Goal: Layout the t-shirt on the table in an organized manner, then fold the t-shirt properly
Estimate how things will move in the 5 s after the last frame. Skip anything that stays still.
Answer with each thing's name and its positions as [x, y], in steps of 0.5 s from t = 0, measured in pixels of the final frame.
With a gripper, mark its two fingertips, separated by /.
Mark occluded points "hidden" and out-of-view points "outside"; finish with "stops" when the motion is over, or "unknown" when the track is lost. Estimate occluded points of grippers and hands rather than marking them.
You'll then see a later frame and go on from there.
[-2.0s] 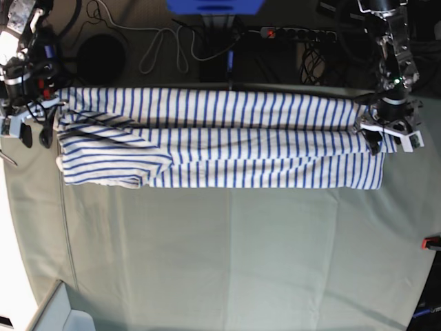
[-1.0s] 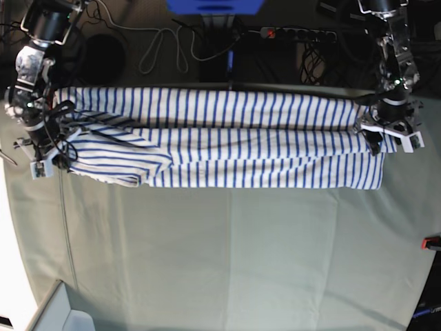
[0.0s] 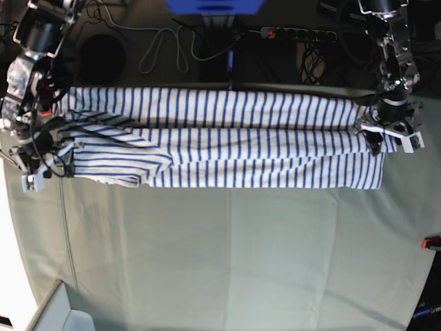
blue and white striped t-shirt: [221, 139] [221, 139] [221, 139] [221, 139] [221, 139] [221, 139] [221, 139] [221, 139] [221, 139] [220, 141] [185, 139]
robot's left gripper: [396, 143]/[375, 152] [396, 143]/[375, 152] [396, 142]/[375, 152] [397, 143]/[375, 152] [408, 150]/[376, 162] [408, 148]/[374, 161] [406, 146]/[374, 159] [387, 142]/[355, 153] [374, 146]/[366, 149] [364, 171]/[360, 172] [238, 159]/[234, 157]
robot's right gripper: [74, 174]/[55, 175] [78, 161]/[72, 162] [59, 158]/[58, 158] [68, 135]/[67, 135] [69, 134]/[68, 134] [56, 139]/[49, 139] [80, 141]/[72, 141] [87, 128]/[80, 128] stops

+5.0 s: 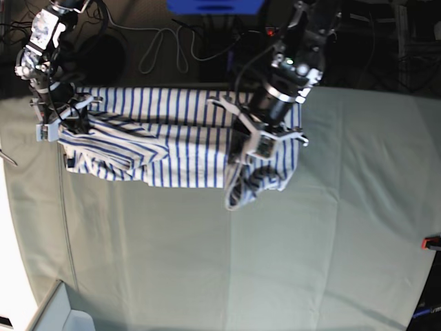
blue and white striped t-shirt: [185, 139] [176, 138] [176, 138] [176, 138] [176, 138] [175, 138] [177, 138] [178, 138] [193, 140] [214, 143] [227, 145]
robot's left gripper: [238, 159]/[234, 157] [202, 149]/[198, 147] [196, 165]/[169, 149] [256, 158]/[256, 158] [180, 135]/[179, 134] [259, 163]/[258, 163] [346, 163]/[344, 163] [349, 160]/[348, 161] [361, 161]/[360, 161] [405, 160]/[404, 160] [411, 147]/[410, 147]
robot's right gripper: [87, 129]/[80, 129] [84, 129]/[77, 129] [84, 130]/[77, 130] [84, 132]/[77, 131] [79, 135]/[72, 135] [80, 139]/[56, 139] [86, 135]/[64, 134] [92, 134]/[77, 133] [90, 139]/[84, 139] [185, 147]/[178, 150] [230, 156]/[224, 160]

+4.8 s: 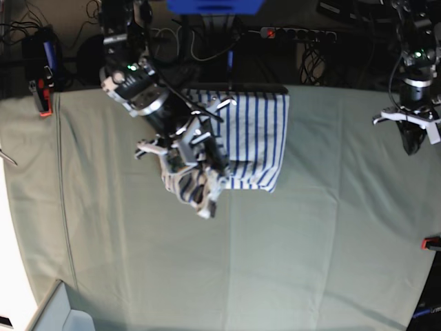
robot's left gripper: [412, 149]/[410, 150] [411, 146]/[410, 146] [410, 142]/[409, 142] [409, 141]/[408, 141] [404, 140]/[402, 141] [422, 129]/[421, 130] [438, 121]/[437, 122] [435, 124]/[434, 124] [428, 123]/[427, 123] [430, 123]/[429, 124] [430, 123]/[412, 134]
robot's right gripper: [222, 164]/[215, 168] [250, 158]/[243, 163] [256, 156]/[250, 160] [275, 156]/[258, 170] [228, 151]/[210, 163] [251, 135]/[244, 141] [284, 129]/[278, 136] [269, 153]/[262, 161] [264, 176]/[258, 182] [275, 176]/[268, 182] [270, 201]/[262, 207]

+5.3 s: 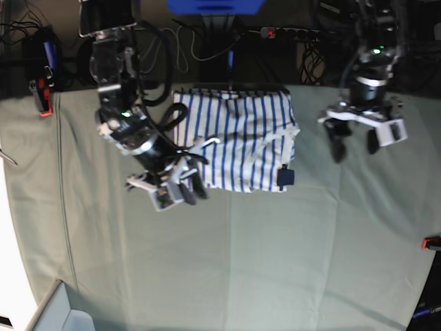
blue and white striped t-shirt: [233, 141] [233, 141] [232, 141] [230, 141] [232, 144] [239, 158] [216, 177] [209, 185] stops
robot's left gripper: [372, 149]/[343, 157] [309, 155]/[280, 160] [299, 143]/[275, 150] [290, 147]/[265, 154] [280, 149]/[275, 150] [276, 192]/[270, 191] [228, 227]/[222, 223] [203, 230]/[199, 225] [210, 238]/[191, 220] [258, 286]/[224, 265] [413, 148]/[383, 157]
robot's right gripper: [209, 195]/[200, 199] [150, 183]/[141, 186] [150, 181]/[141, 184] [150, 178]/[141, 181] [150, 177]/[141, 181] [148, 176]/[139, 179] [138, 169]/[130, 172] [114, 165]/[105, 167] [114, 163]/[106, 164] [115, 162]/[106, 164] [130, 152]/[127, 153]

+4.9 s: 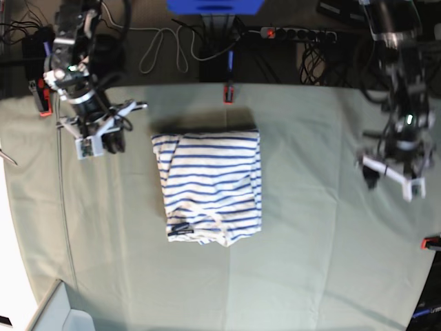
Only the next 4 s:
robot's left gripper: [404, 179]/[372, 186] [424, 77]/[397, 89] [437, 64]/[410, 76] [431, 61]/[405, 71] [398, 68]/[383, 70] [350, 61]/[350, 61] [336, 51]/[336, 51] [305, 31]/[305, 31] [305, 39]/[305, 39]
robot's right gripper: [124, 150]/[118, 151] [188, 202]/[186, 203] [219, 218]/[217, 219] [209, 247]/[207, 247] [167, 201]/[164, 202] [147, 108]/[145, 109] [148, 55]/[146, 55] [153, 42]/[151, 42] [137, 34]/[135, 34]

